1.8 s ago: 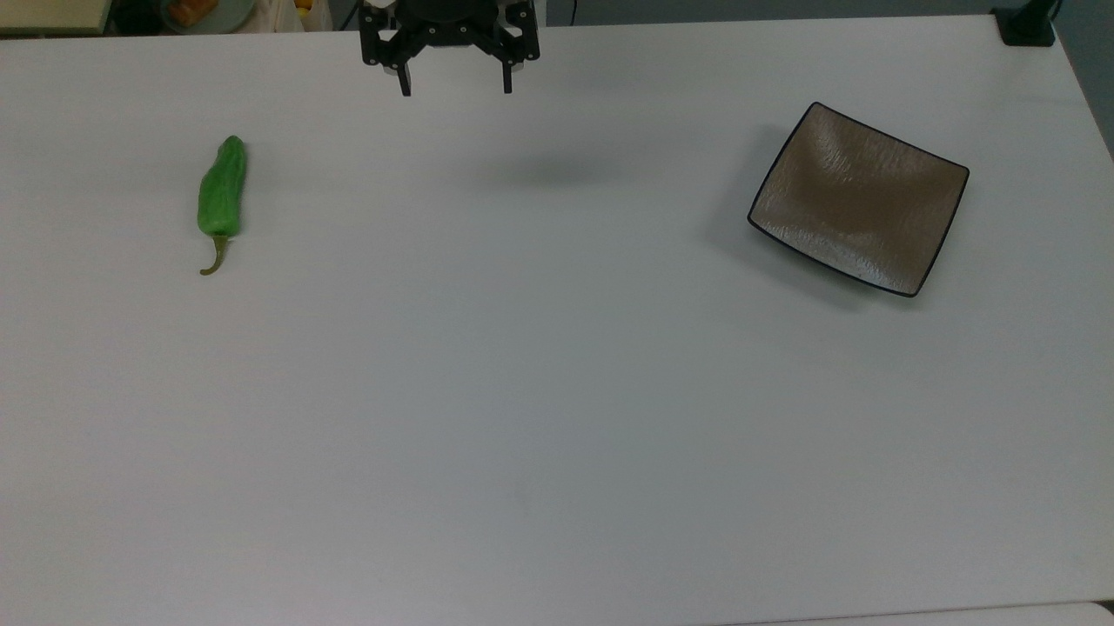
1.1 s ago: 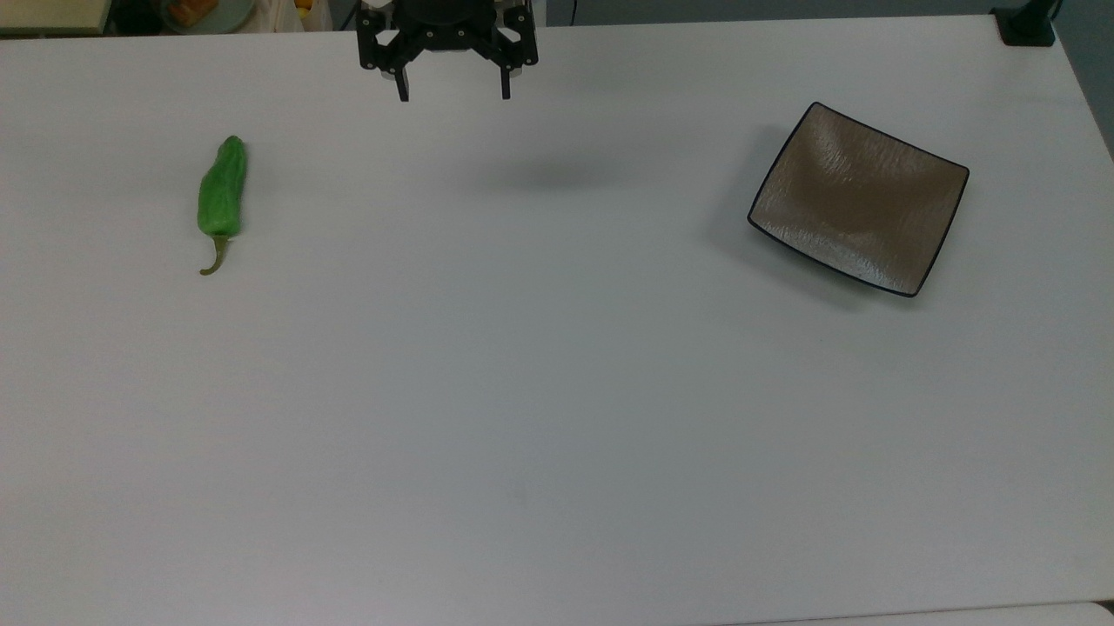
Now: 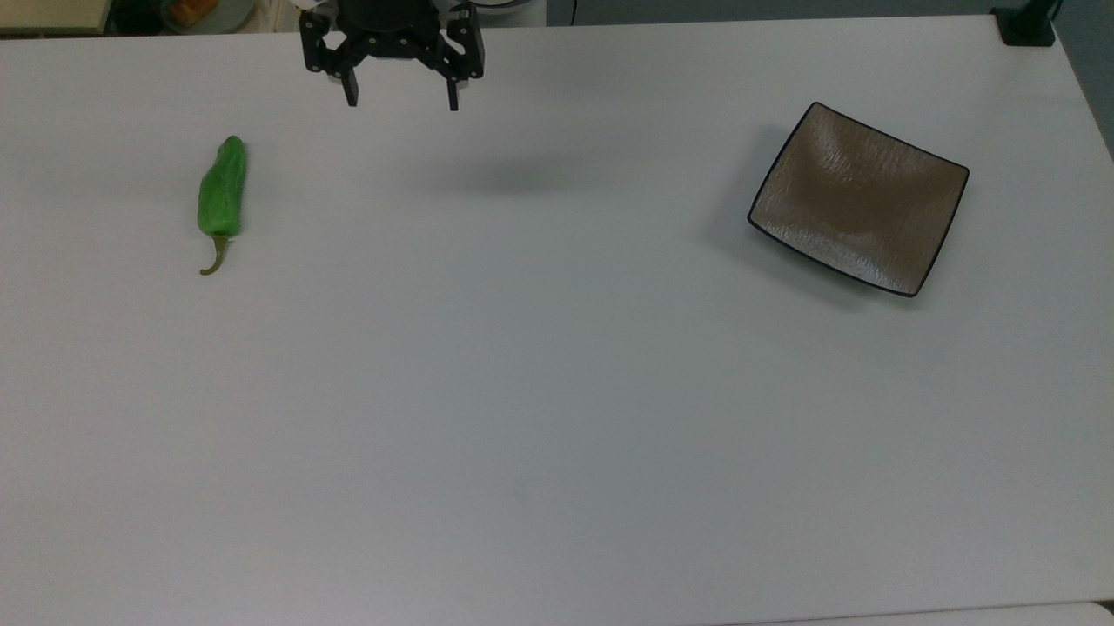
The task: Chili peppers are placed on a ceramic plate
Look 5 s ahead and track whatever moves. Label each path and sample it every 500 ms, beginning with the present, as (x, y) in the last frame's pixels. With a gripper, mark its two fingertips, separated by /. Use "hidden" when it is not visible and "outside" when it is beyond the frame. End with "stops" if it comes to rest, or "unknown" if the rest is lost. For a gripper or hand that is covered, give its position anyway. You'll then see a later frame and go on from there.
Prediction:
green chili pepper: (221, 197) (221, 197) (221, 197) (221, 197) (221, 197) (221, 197) (220, 197) (219, 197) (234, 184) (292, 148) (379, 124)
gripper: (359, 101)/(451, 104) (271, 116)/(362, 126) (176, 113)/(266, 124) (169, 135)/(250, 146) (168, 160)/(243, 174) (180, 189)/(251, 202) (205, 199)/(238, 206) (213, 204)/(238, 208) (225, 192)/(252, 195) (287, 140)/(315, 142) (354, 123)/(384, 121)

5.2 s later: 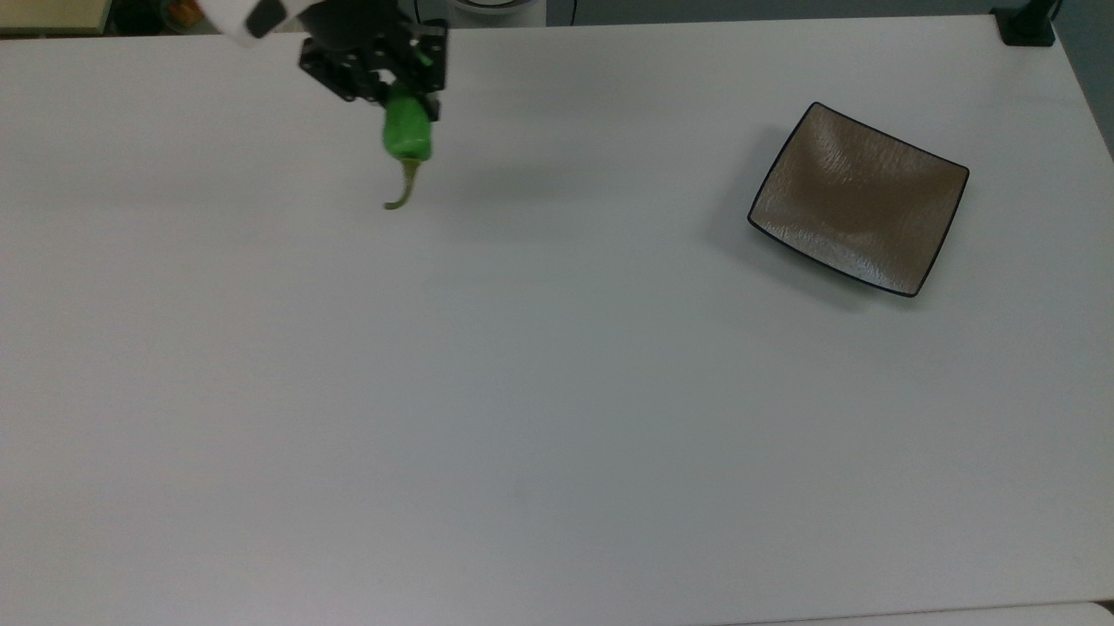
green chili pepper: (409, 118) (590, 122) (740, 144) (823, 170) (846, 192) (854, 213) (846, 224) stops
gripper: (398, 119)/(429, 115) (590, 120)/(623, 114) (731, 151)/(763, 145) (806, 167)/(837, 164) (834, 206)/(865, 202) (835, 202)/(884, 196) (809, 213)/(892, 199) (701, 206)/(781, 197) (577, 156)/(656, 151) (452, 133)/(537, 139) (414, 116)/(499, 122)

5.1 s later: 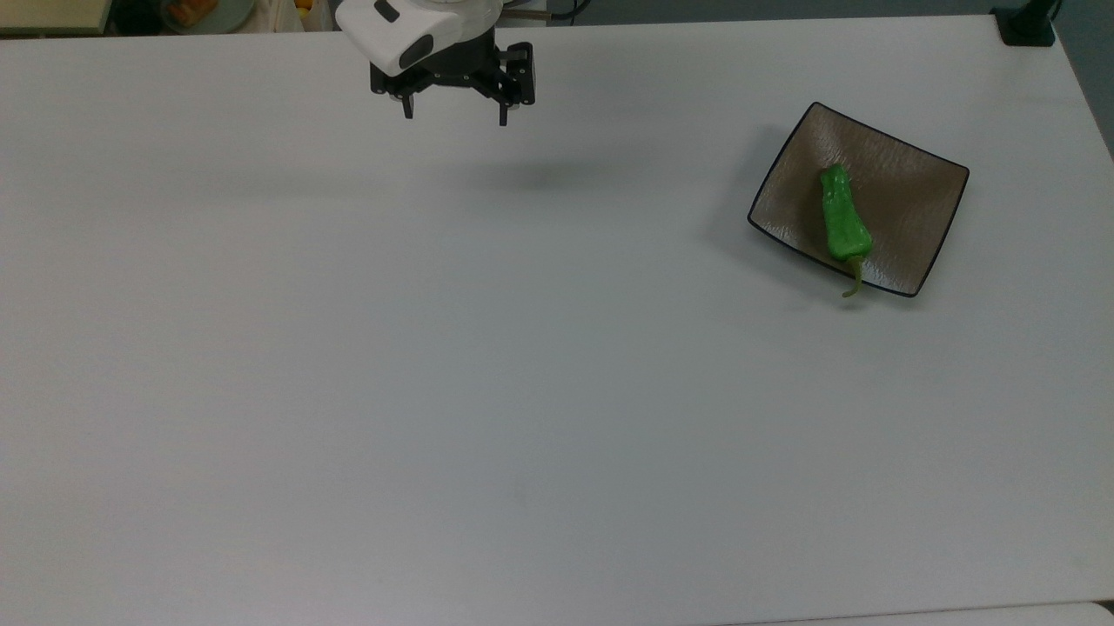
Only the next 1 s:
gripper: (414, 113)/(499, 120) (398, 94)/(484, 100) (397, 90)/(484, 94)

